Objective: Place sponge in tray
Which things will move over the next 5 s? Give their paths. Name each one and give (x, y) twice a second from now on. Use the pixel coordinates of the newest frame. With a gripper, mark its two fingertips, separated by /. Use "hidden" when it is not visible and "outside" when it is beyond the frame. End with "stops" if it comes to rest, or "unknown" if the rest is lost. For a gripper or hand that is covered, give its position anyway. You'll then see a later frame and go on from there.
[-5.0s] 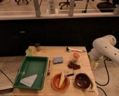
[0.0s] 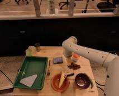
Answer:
blue sponge: (58, 61) (58, 61) (58, 61) (58, 61) (58, 62) (58, 62) (58, 62) (57, 62) stops
robot's right gripper: (69, 65)/(64, 55) (68, 65)/(62, 56) (67, 65)/(61, 56) (65, 65)/(60, 56) (65, 65)/(59, 57) (65, 66)/(59, 58) (65, 67)/(59, 58) (64, 67)/(58, 59) (64, 68)/(58, 59) (64, 68)/(58, 60) (63, 67)/(59, 61)

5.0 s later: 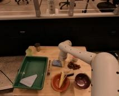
blue sponge: (57, 63) (57, 64) (57, 64) (57, 65) (57, 66) (56, 66) (56, 67) (56, 67) (56, 68) (56, 68) (56, 69)
robot's right gripper: (63, 67)/(59, 61) (62, 64)/(61, 63) (62, 63)/(61, 62) (61, 63)/(60, 62) (58, 63)/(57, 62) (59, 64)/(57, 62) (59, 65)/(57, 63) (60, 66)/(56, 63) (61, 68)/(57, 64) (61, 69)/(57, 65) (60, 68)/(58, 67)

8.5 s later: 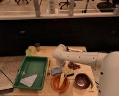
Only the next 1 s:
robot's right gripper: (66, 74)/(57, 66) (64, 73)/(56, 66) (60, 71)/(58, 69)

